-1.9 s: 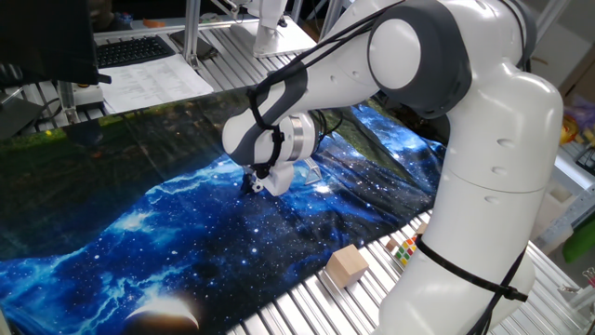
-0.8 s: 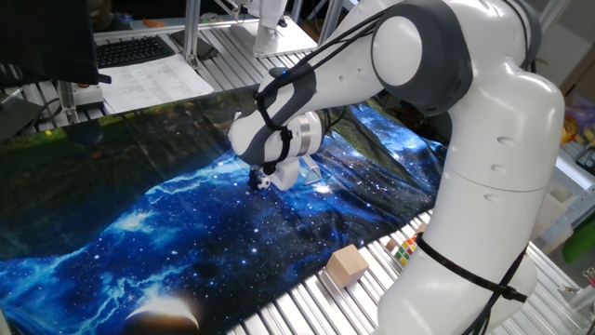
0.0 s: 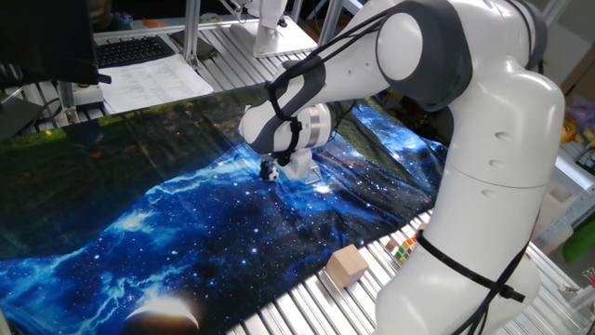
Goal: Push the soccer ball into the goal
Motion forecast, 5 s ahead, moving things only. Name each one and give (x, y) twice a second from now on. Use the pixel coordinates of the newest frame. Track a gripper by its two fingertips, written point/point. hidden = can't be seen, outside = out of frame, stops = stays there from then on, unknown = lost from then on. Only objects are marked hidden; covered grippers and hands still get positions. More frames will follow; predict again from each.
small black and white soccer ball: (271, 174) (273, 168) (275, 167) (276, 165) (276, 163) (278, 161) (279, 159) (278, 158) (278, 158) (281, 160) (286, 163)
gripper: (263, 178)/(263, 178) (265, 177)/(265, 177) (267, 175)/(267, 175) (268, 172)/(268, 172) (267, 169)/(267, 169) (268, 169)/(268, 169) (271, 165)/(271, 165) (269, 162)/(269, 162) (267, 158)/(267, 158) (268, 158)/(268, 158) (274, 160)/(274, 160)

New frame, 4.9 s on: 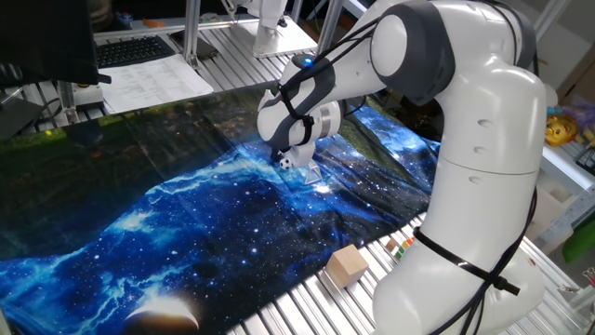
small black and white soccer ball: (285, 163) (288, 163) (287, 163) (287, 163) (287, 163) (287, 163) (287, 164) (291, 162) (296, 161) (298, 161) (301, 162)
gripper: (273, 160)/(273, 160) (274, 161)/(274, 161) (272, 165)/(272, 165) (272, 167)/(272, 167) (271, 167)/(271, 167) (272, 167)/(272, 167) (277, 169)/(277, 169) (280, 169)/(280, 169) (291, 165)/(291, 165) stops

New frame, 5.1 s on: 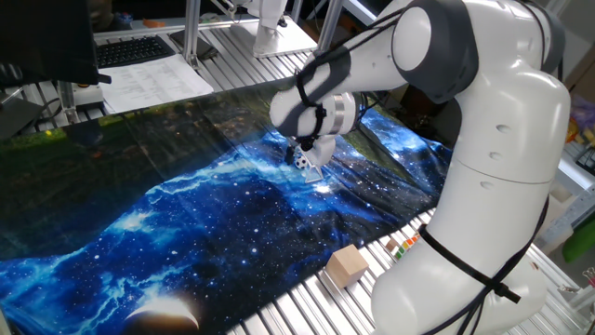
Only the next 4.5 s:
gripper: (289, 164)/(289, 164) (283, 165)/(283, 165) (276, 169)/(276, 169) (274, 169)/(274, 169) (274, 168)/(274, 168) (274, 168)/(274, 168) (269, 171)/(269, 171) (266, 173)/(266, 173) (254, 181)/(254, 181) (245, 189)/(245, 189)

